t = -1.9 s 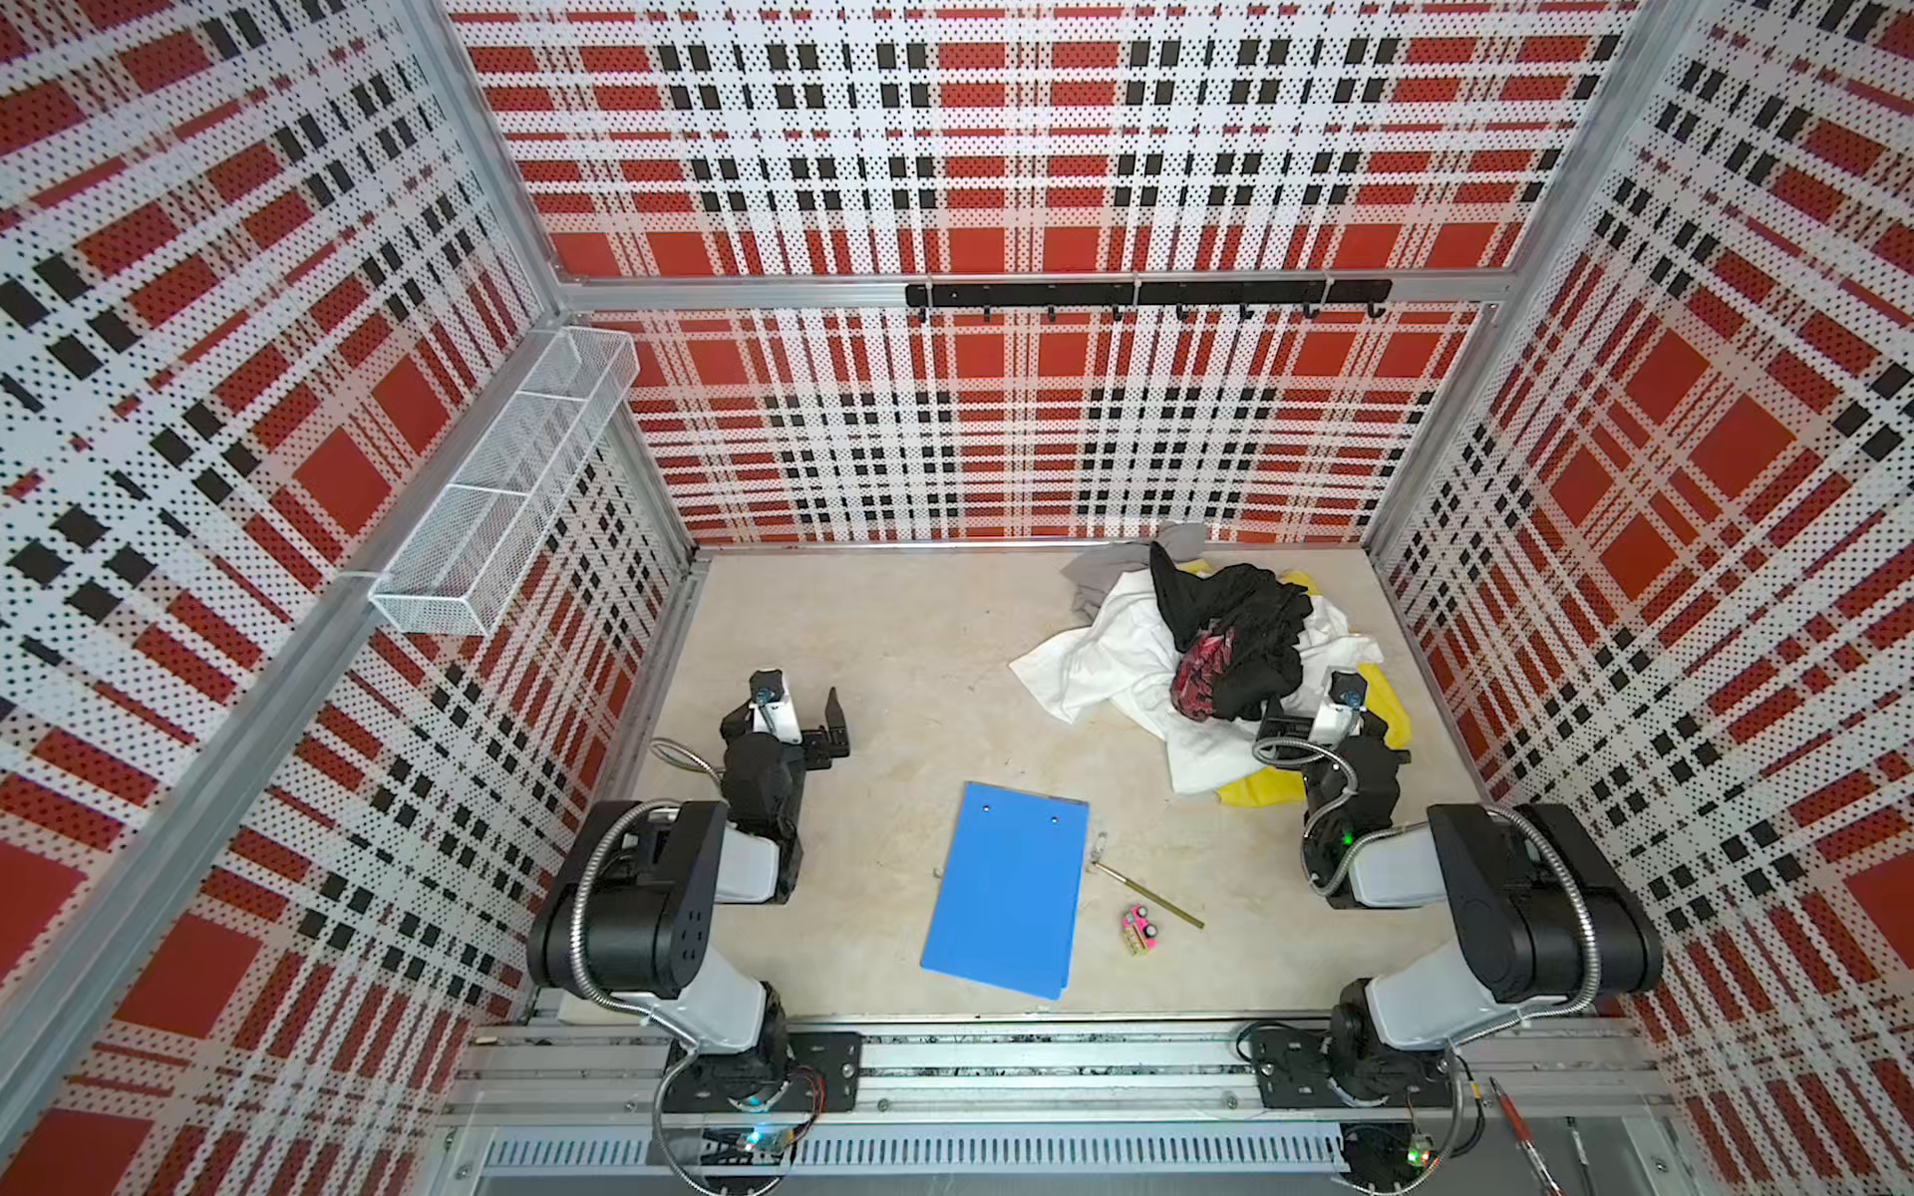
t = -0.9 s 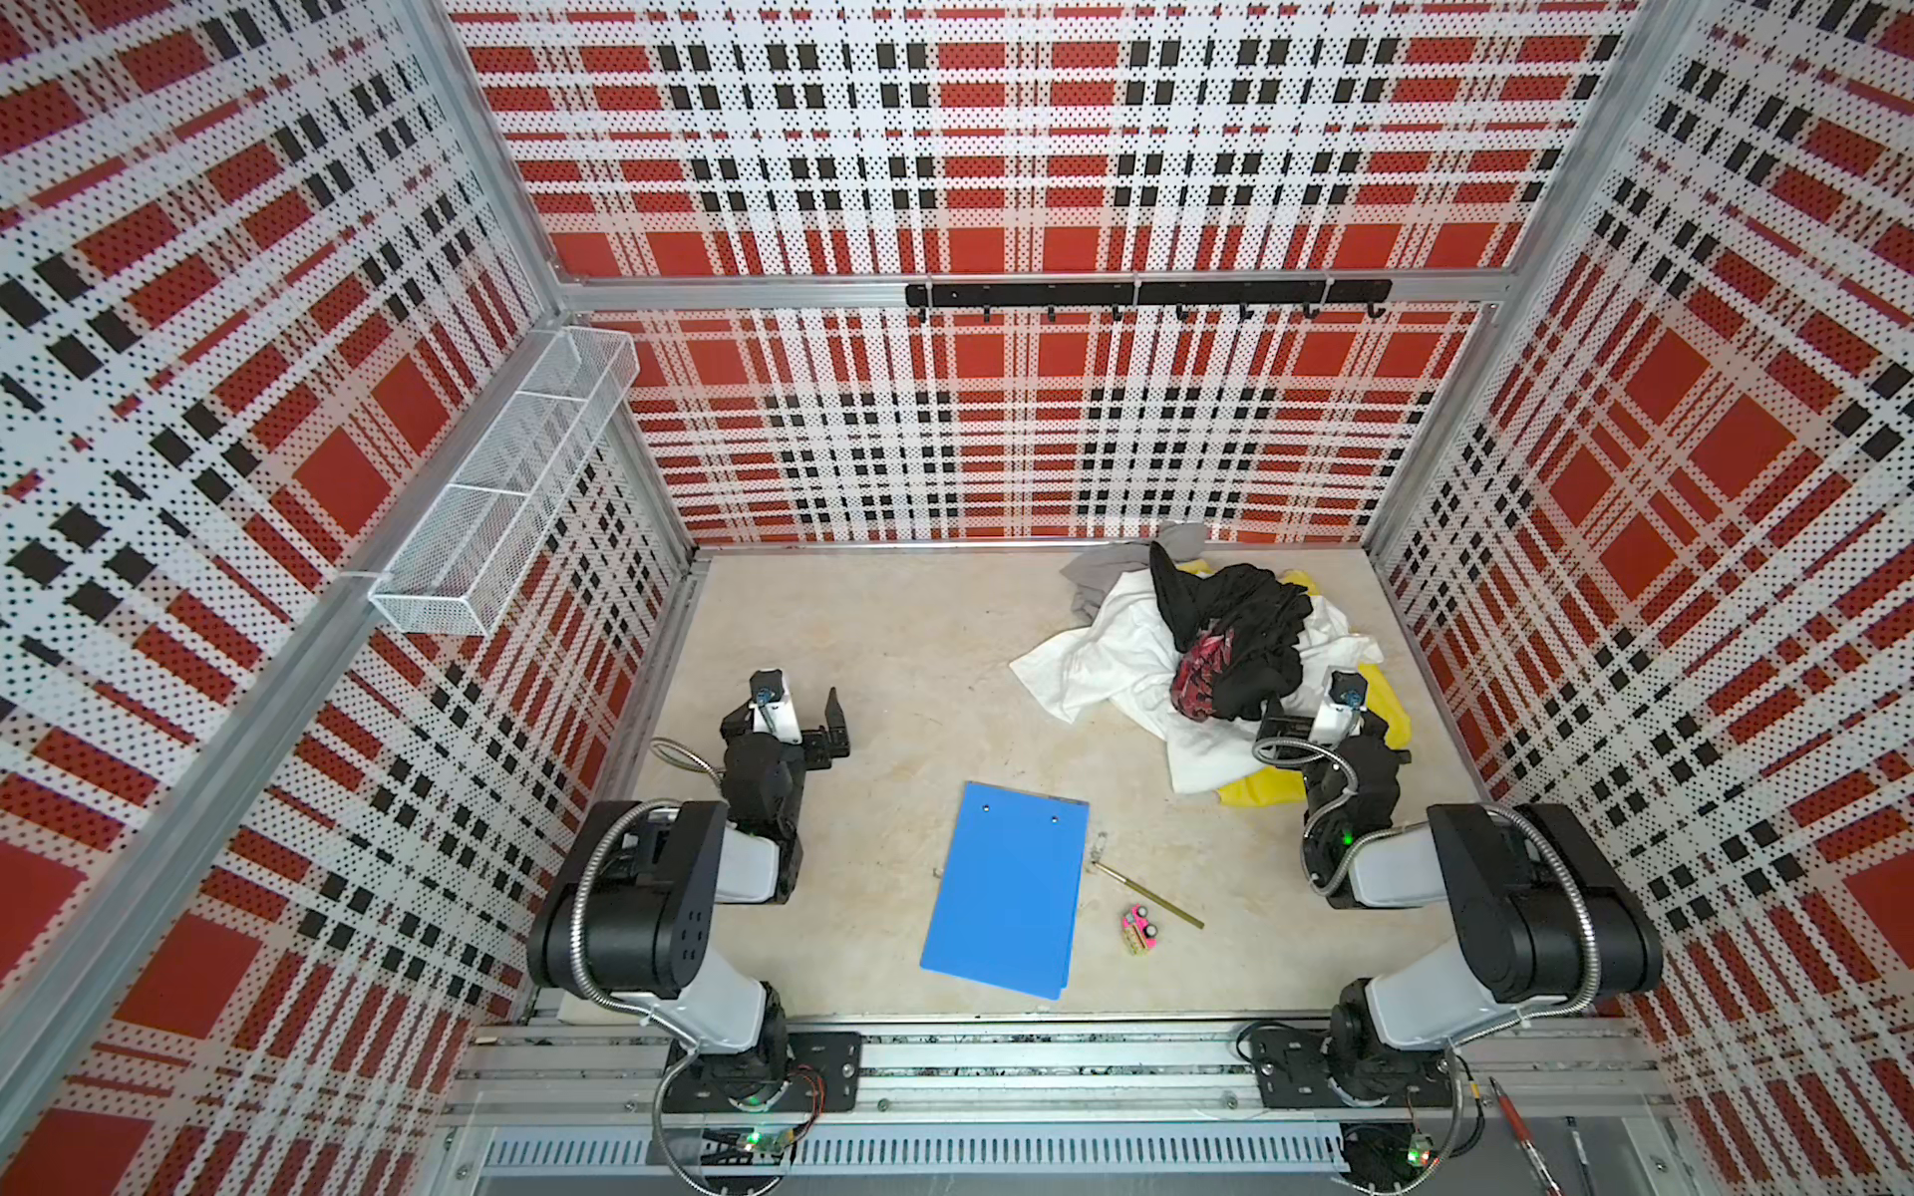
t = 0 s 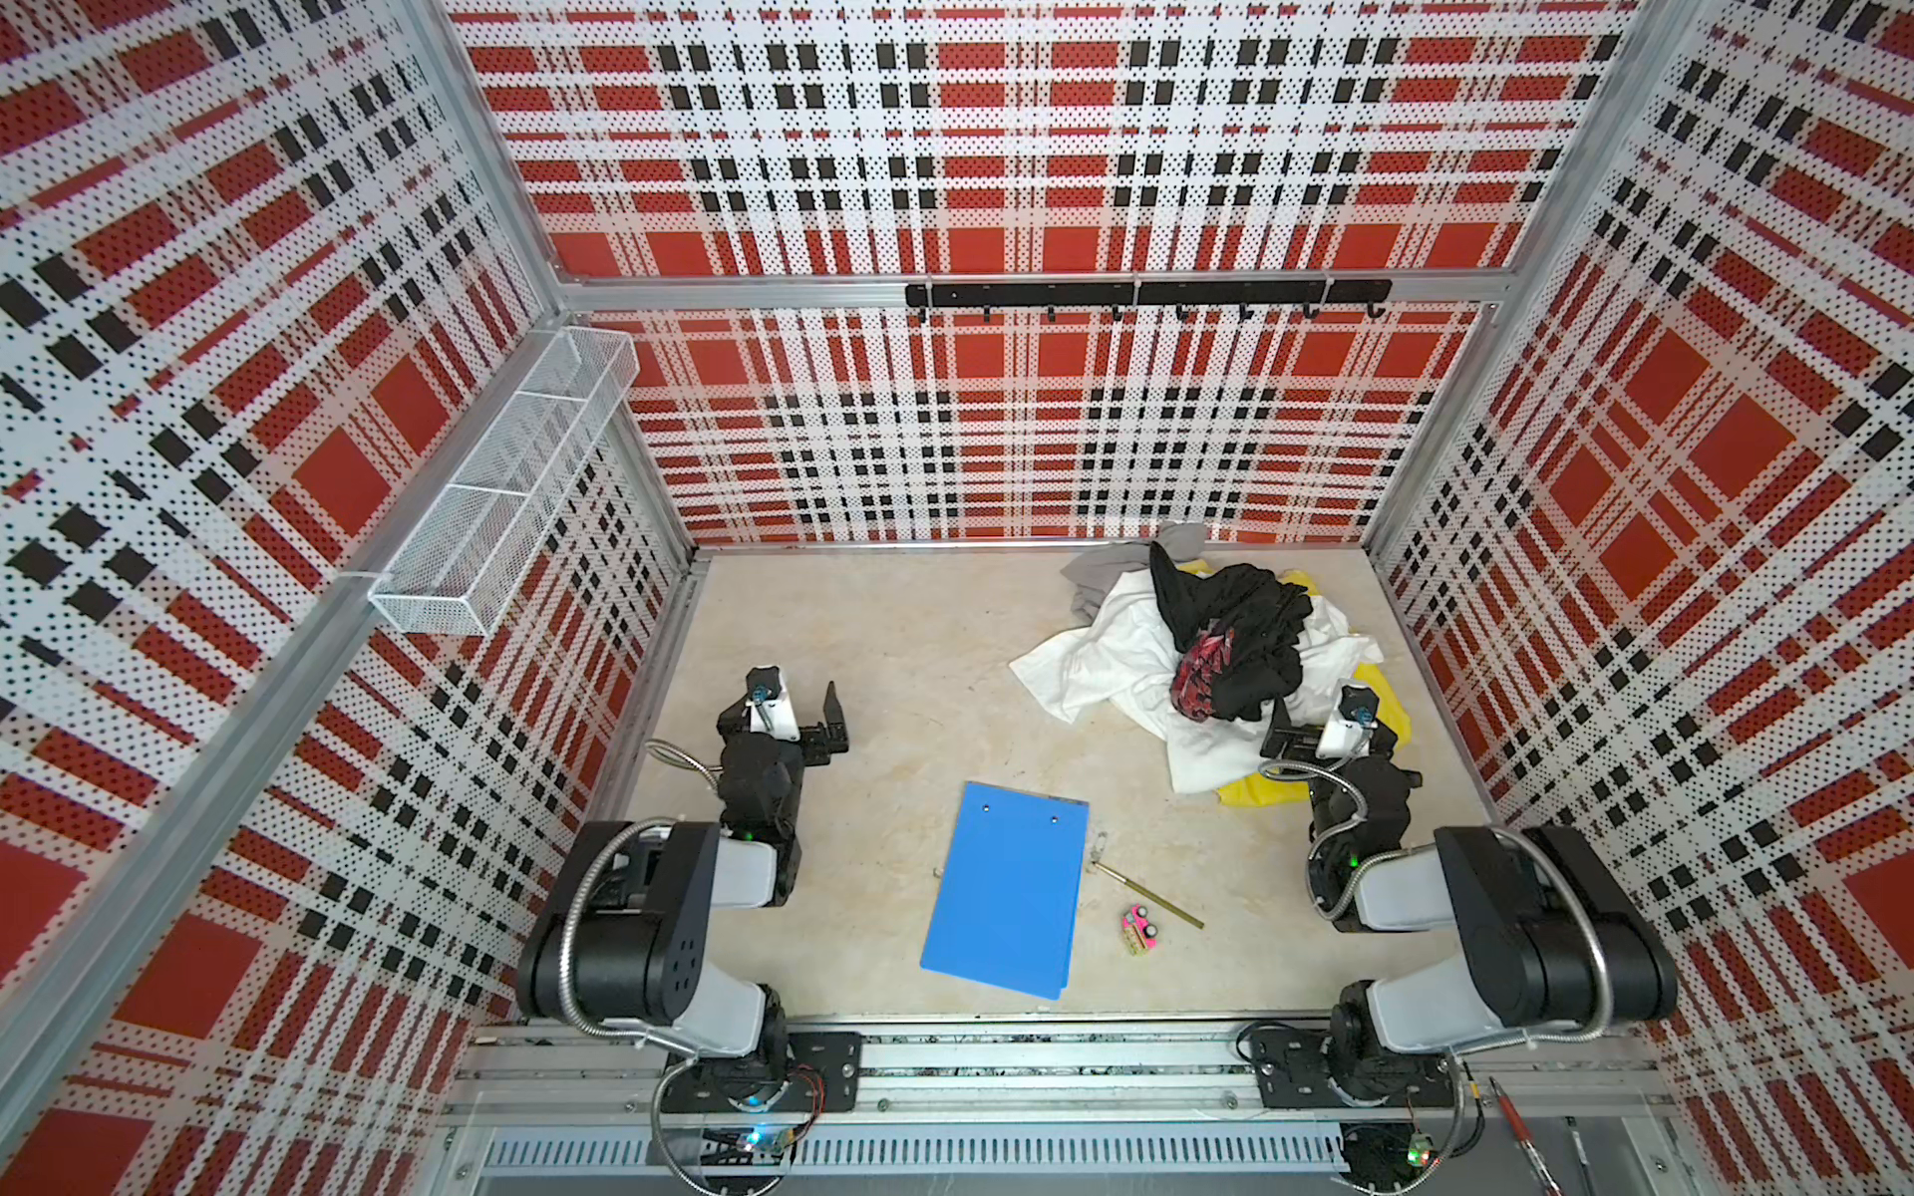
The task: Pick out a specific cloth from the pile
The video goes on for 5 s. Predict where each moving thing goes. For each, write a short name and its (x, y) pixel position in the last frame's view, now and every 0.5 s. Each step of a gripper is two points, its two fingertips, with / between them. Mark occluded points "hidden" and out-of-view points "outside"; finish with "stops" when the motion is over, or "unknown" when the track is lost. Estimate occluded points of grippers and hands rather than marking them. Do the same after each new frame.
white printed cloth: (1178, 676) (1178, 676) (1178, 676) (1179, 676) (1186, 675) (1217, 669) (1200, 664) (1160, 661) stops
black cloth: (1235, 625) (1235, 625) (1235, 625) (1235, 625) (1242, 617) (1252, 595) (1224, 583) (1181, 580) stops
red patterned cloth: (1199, 673) (1199, 673) (1200, 673) (1207, 673) (1227, 667) (1233, 622) (1197, 612) (1142, 622) stops
left gripper: (754, 685)/(831, 679) (838, 600)/(929, 608) (931, 556)/(1009, 589) (951, 595)/(1020, 637) stops
right gripper: (1277, 697)/(1358, 700) (1301, 657)/(1381, 660) (1279, 688)/(1344, 670) (1266, 692)/(1316, 668) (1276, 671)/(1317, 644) (1255, 593)/(1291, 575) (1201, 567)/(1234, 552) (1146, 578)/(1182, 564) (1242, 599)/(1286, 586) (1254, 619)/(1297, 602) (1236, 619)/(1273, 604)

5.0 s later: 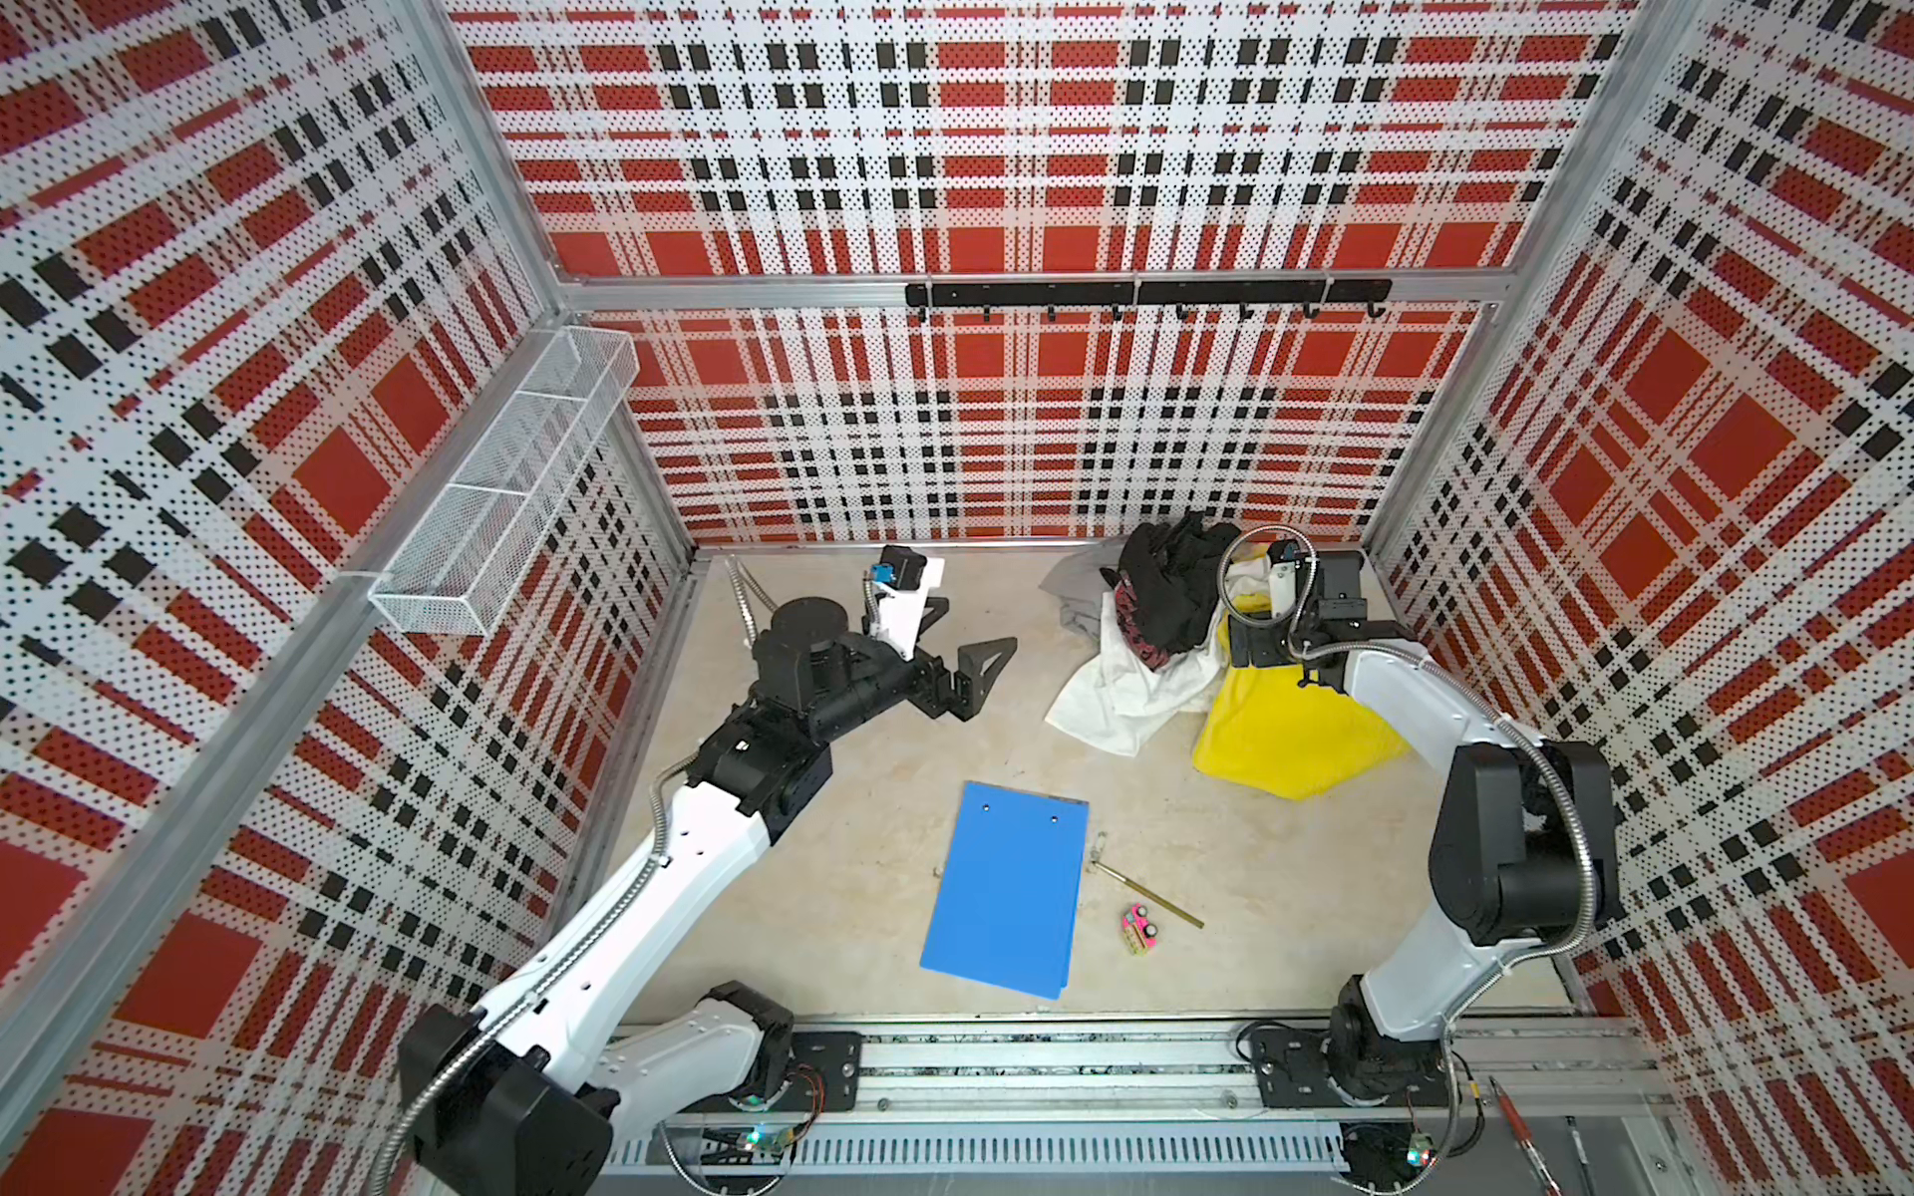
yellow cloth: (1292, 697) (1297, 699) (1298, 697) (1300, 688) (1322, 676) (1337, 655) (1355, 605) (1373, 583) (1414, 529) (1441, 478) (1473, 402)
white printed cloth: (1160, 661) (1160, 661) (1156, 661) (1172, 654) (1193, 655) (1196, 640) (1169, 659) stops
black cloth: (1175, 580) (1175, 580) (1173, 580) (1153, 589) (1145, 610) (1124, 634) (1101, 658) stops
red patterned cloth: (1139, 625) (1139, 625) (1137, 627) (1132, 654) (1148, 682) (1145, 688) hidden hidden hidden hidden hidden
grey cloth: (1097, 583) (1097, 583) (1097, 583) (1109, 583) (1130, 580) hidden (1247, 658) stops
right gripper: (1235, 619)/(1274, 604) (1249, 617)/(1267, 609) (1279, 616)/(1291, 610) (1329, 601)/(1340, 597) (1364, 589)/(1376, 586) (1385, 550)/(1397, 547) (1425, 506)/(1437, 504) (1456, 463)/(1468, 463) (1537, 367)/(1553, 365) (1587, 283)/(1605, 280) (1659, 194)/(1684, 191)

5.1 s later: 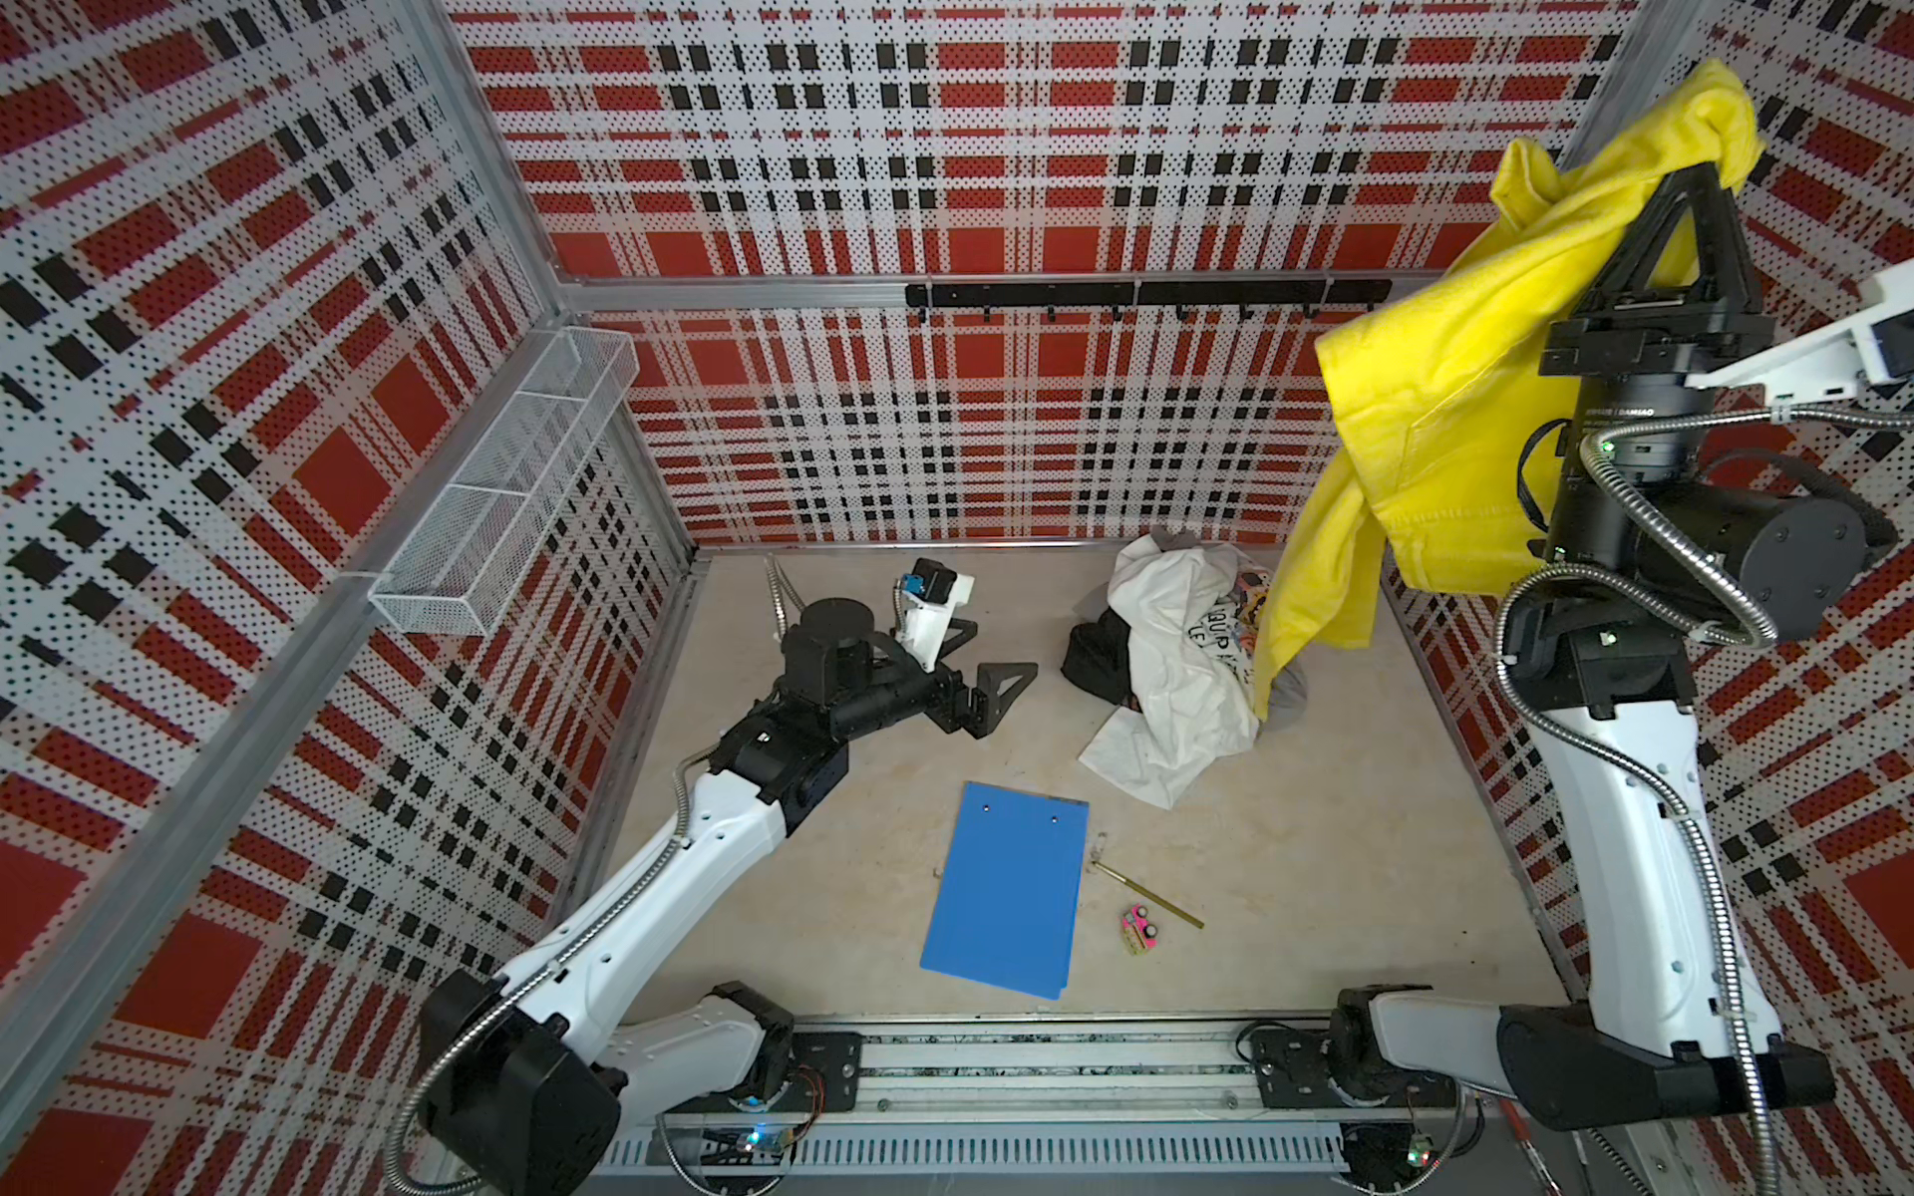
yellow cloth: (1483, 380) (1480, 344) (1348, 365) (1180, 359) (1053, 416) (991, 480) (979, 516) (958, 589) (949, 632) (940, 655) (942, 660)
left gripper: (978, 622)/(1041, 664) (978, 619)/(1038, 658) (957, 605)/(1017, 646) (915, 590)/(980, 626) (875, 579)/(944, 609) (863, 573)/(931, 602) stops
right gripper: (1684, 167)/(1711, 164) (1743, 69)/(1776, 63) (1531, 73)/(1561, 65) (1288, 102)/(1309, 96) (1114, 185)/(1127, 181) (1023, 282)/(1034, 279) (994, 368)/(1003, 365) (961, 465)/(970, 462) (946, 538)/(955, 535) (948, 620)/(957, 612) (938, 652)/(949, 635)

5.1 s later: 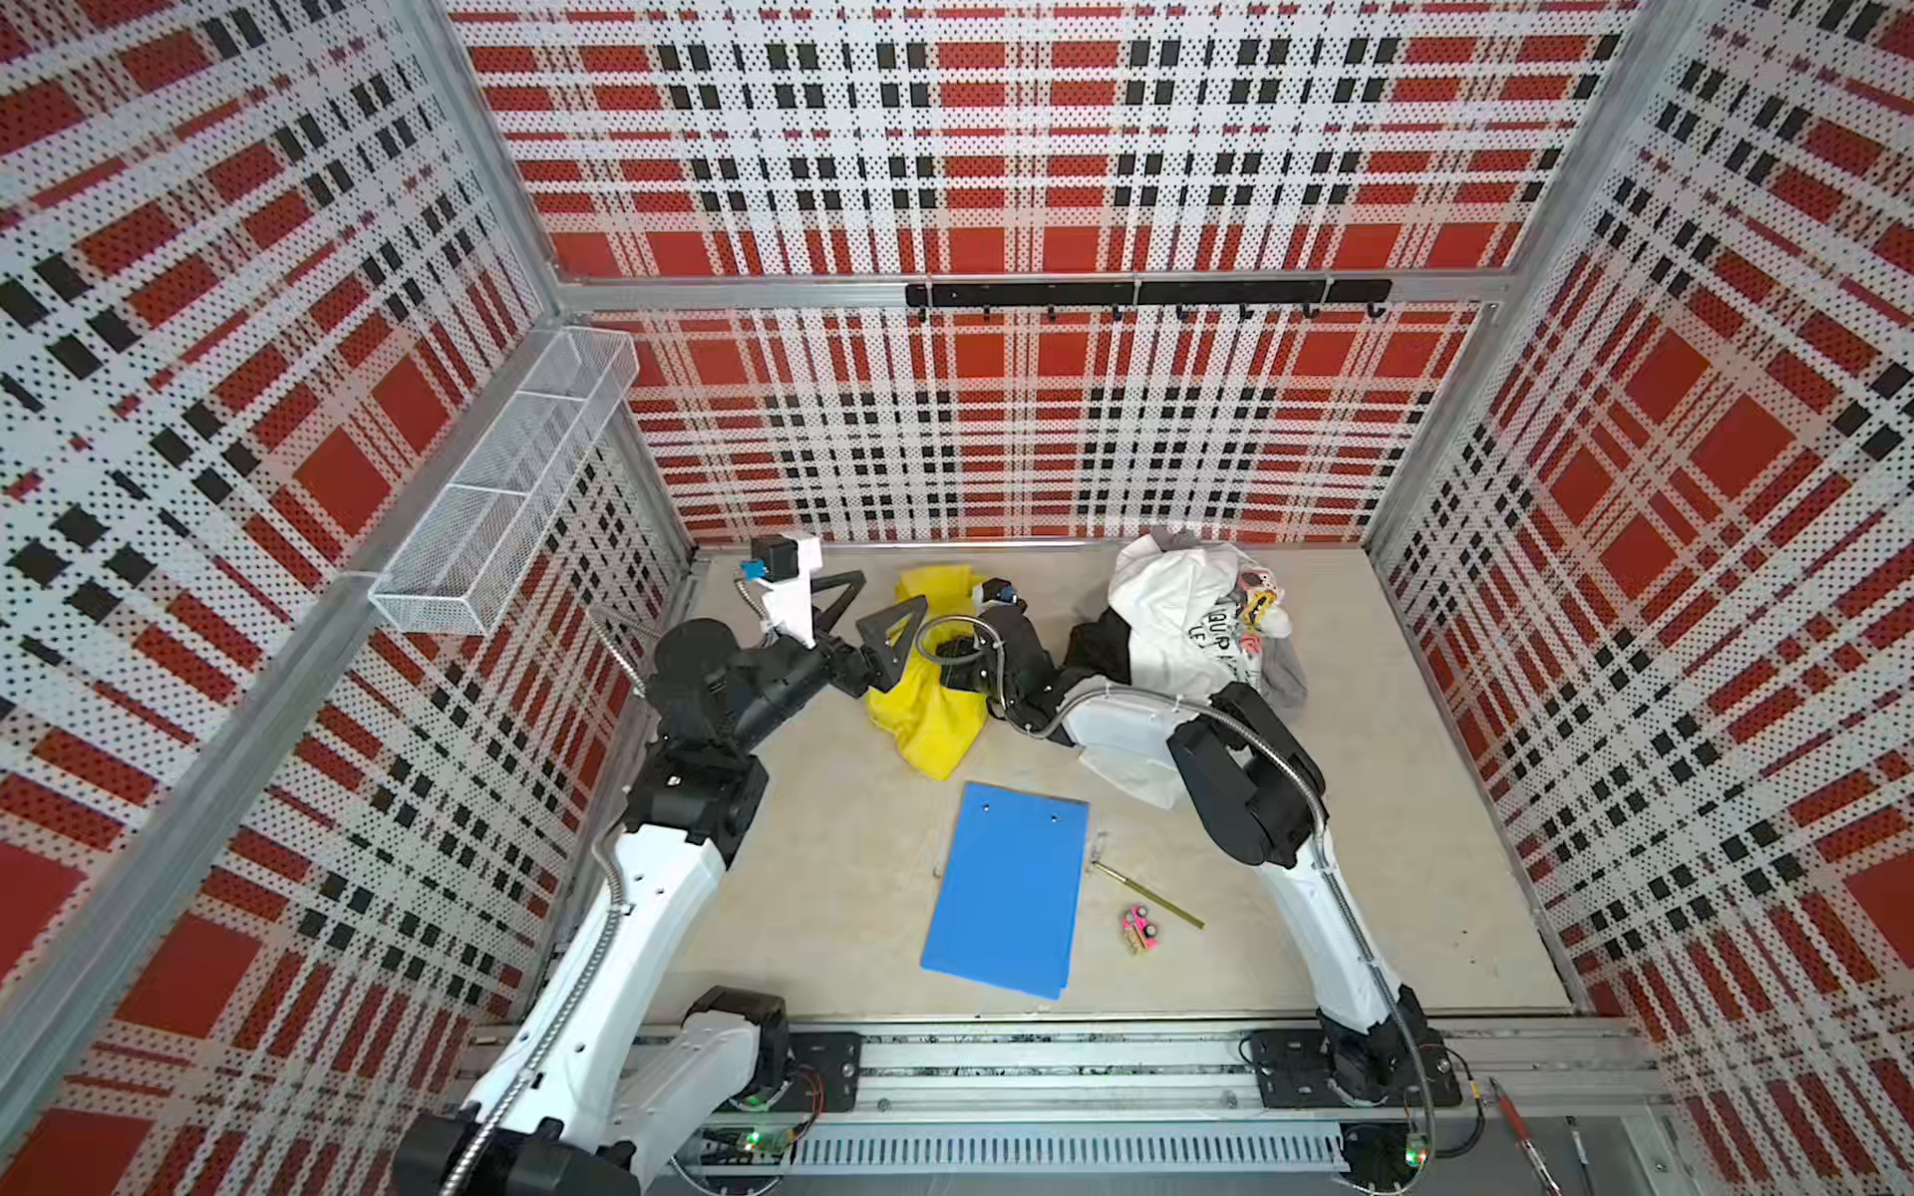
yellow cloth: (942, 661) (943, 661) (949, 661) (952, 662) (954, 667) (909, 655) (875, 652) stops
left gripper: (864, 571)/(927, 598) (864, 571)/(927, 597) (882, 574)/(941, 596) (954, 594)/(1000, 608) (969, 634)/(1008, 643) (885, 649)/(921, 655) (863, 635)/(896, 658) (829, 588)/(873, 602) (791, 640)/(850, 645) (760, 692)/(832, 691) (758, 694)/(831, 691)
right gripper: (936, 655)/(948, 637) (937, 655)/(959, 624) (1001, 649)/(1038, 617) (1118, 670)/(1195, 651) (1187, 700)/(1265, 676) (1172, 715)/(1250, 703) (1175, 723)/(1256, 705) (1166, 739)/(1241, 709) (1187, 731)/(1266, 710) (1217, 721)/(1300, 711) (1282, 708)/(1366, 711)

